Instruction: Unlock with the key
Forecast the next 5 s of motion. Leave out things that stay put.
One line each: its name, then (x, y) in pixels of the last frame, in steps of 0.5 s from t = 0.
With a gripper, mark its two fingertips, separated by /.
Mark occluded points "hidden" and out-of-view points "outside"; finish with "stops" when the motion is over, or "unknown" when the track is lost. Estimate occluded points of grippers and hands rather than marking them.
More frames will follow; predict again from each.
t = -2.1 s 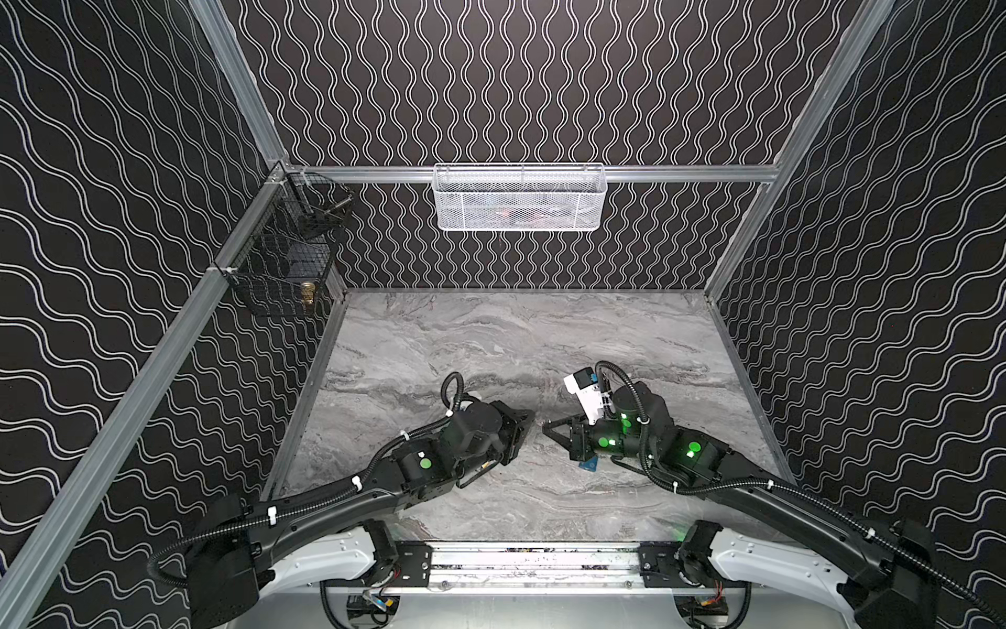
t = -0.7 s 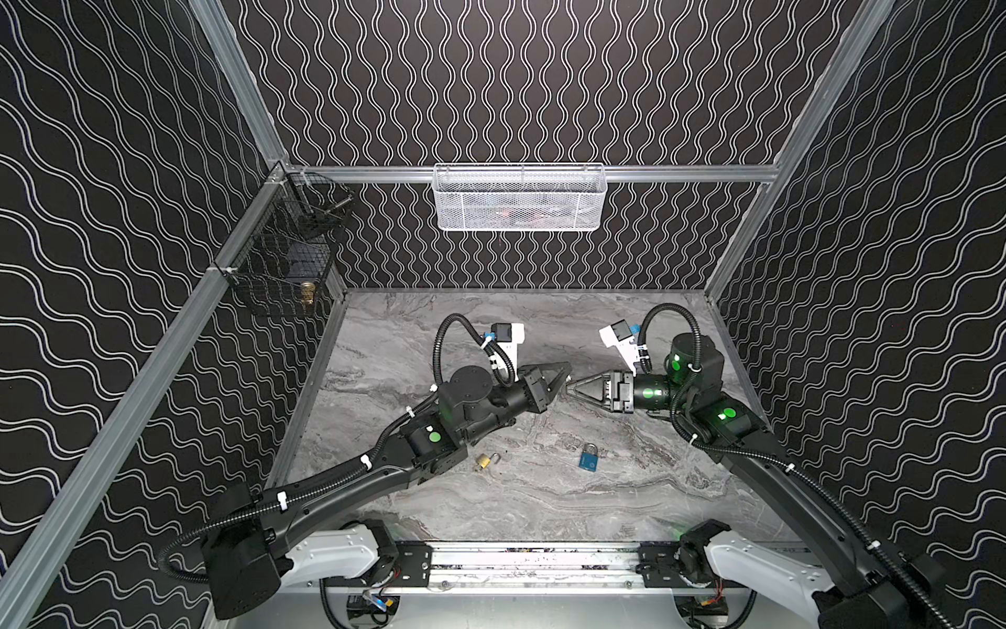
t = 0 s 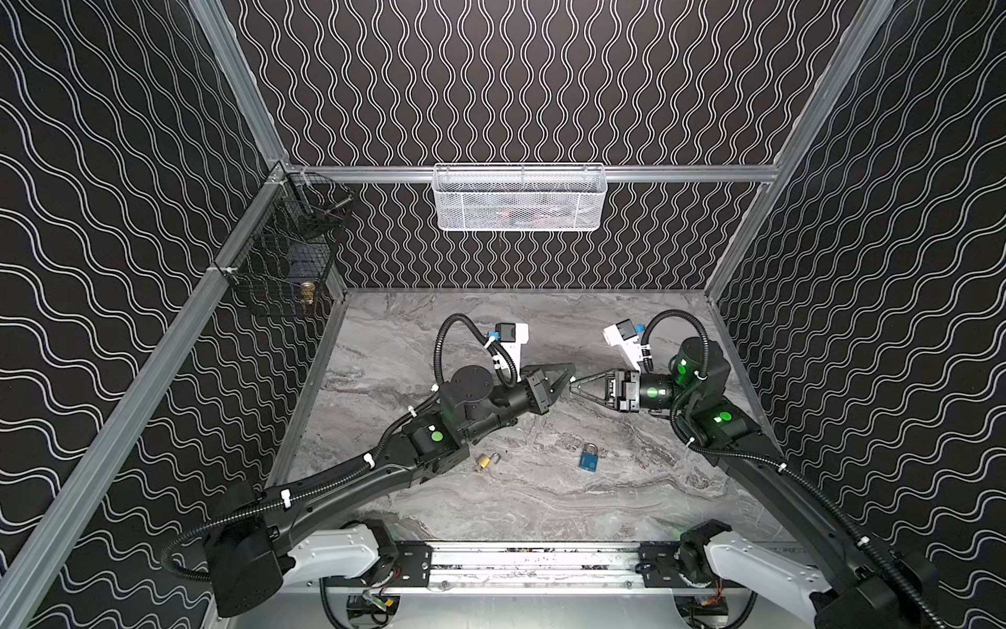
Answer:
robot's left gripper: (572, 366)/(572, 366) (559, 359)/(579, 358) (555, 423)/(590, 425) (574, 453)/(605, 460) (576, 464)/(600, 470) (578, 461)/(599, 465) (580, 458)/(595, 461) (548, 446)/(563, 444) (528, 428)/(542, 421) stops
robot's right gripper: (571, 386)/(571, 386) (583, 385)/(583, 385) (622, 404)/(623, 404) (628, 412)/(629, 412) (629, 414)/(630, 415) (628, 414)/(629, 415) (627, 415)/(628, 415) (613, 416)/(614, 417) (564, 448)/(565, 448) (545, 448)/(545, 448) (541, 447)/(542, 447)

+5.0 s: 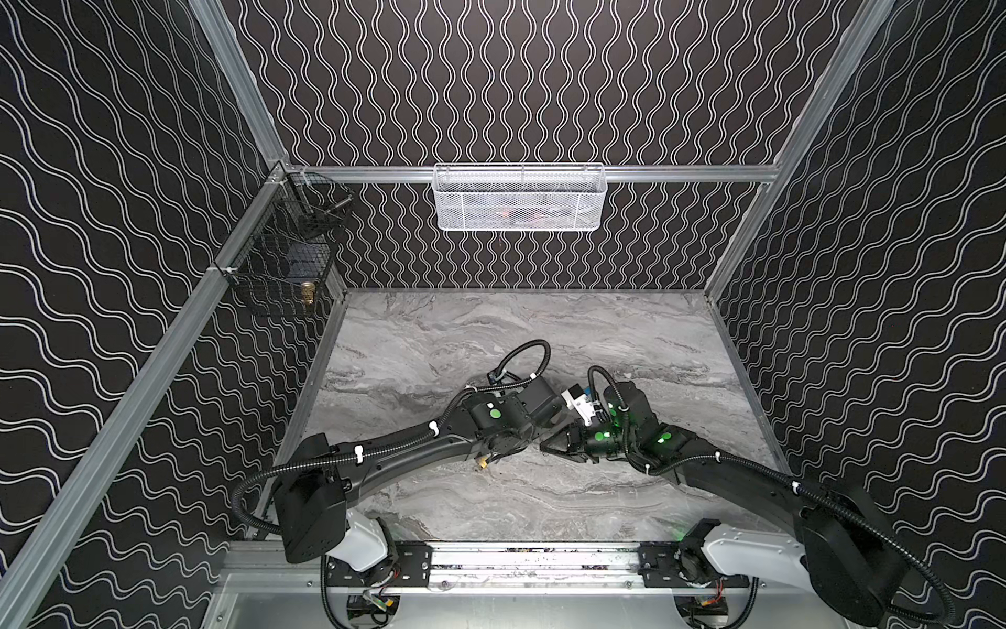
robot's left gripper: (526, 425)/(539, 417) (525, 424)/(538, 415) (522, 425)/(535, 416) (527, 427)/(537, 415) (529, 423)/(540, 411) (533, 424)/(542, 411) (527, 417)/(535, 405) (530, 416)/(537, 404) (532, 410)/(538, 397) (522, 419)/(532, 408) (505, 411)/(521, 412)
robot's right gripper: (541, 447)/(542, 447) (540, 443)/(541, 443) (543, 437)/(543, 437) (545, 438)/(545, 438) (545, 429)/(545, 429) (542, 425)/(543, 425) (536, 418)/(537, 419) (539, 418)/(539, 419) (541, 411)/(541, 412) (545, 417)/(551, 420) (533, 391)/(548, 391)

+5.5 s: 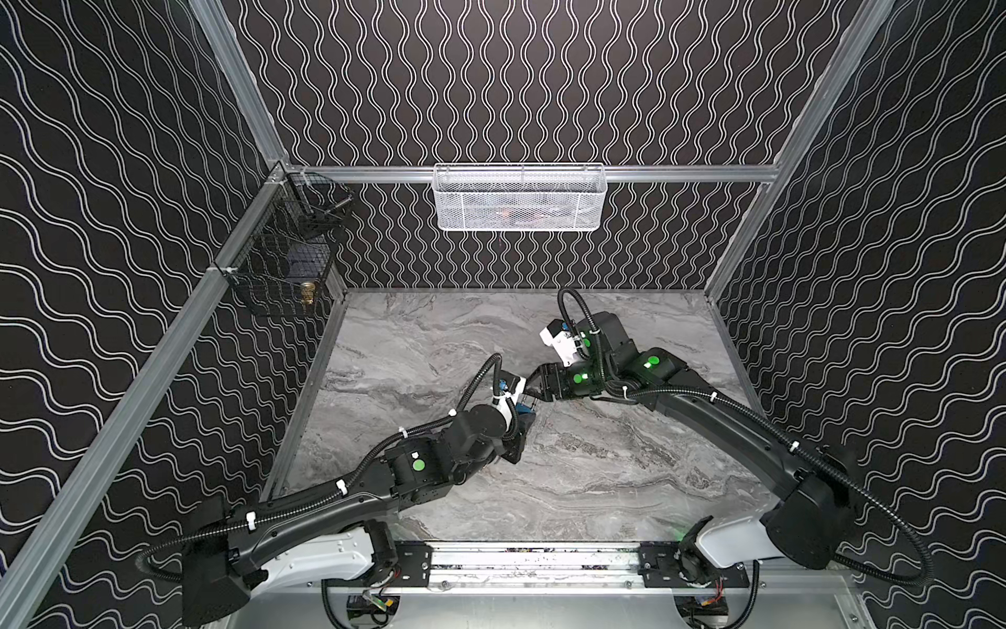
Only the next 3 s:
blue padlock: (523, 409) (525, 410) (528, 415) hidden hidden (523, 436) (523, 436)
robot's left gripper: (518, 407)/(533, 414) (515, 412)/(530, 420) (515, 419)/(530, 423) (518, 434)/(537, 435) (504, 430)/(540, 426) (355, 395)/(393, 380) (378, 388)/(415, 384)
robot's right gripper: (521, 390)/(540, 387) (533, 393)/(553, 387) (575, 400)/(599, 399) (587, 397)/(611, 400) (598, 380)/(625, 386) (672, 382)/(710, 398) (657, 378)/(695, 385)

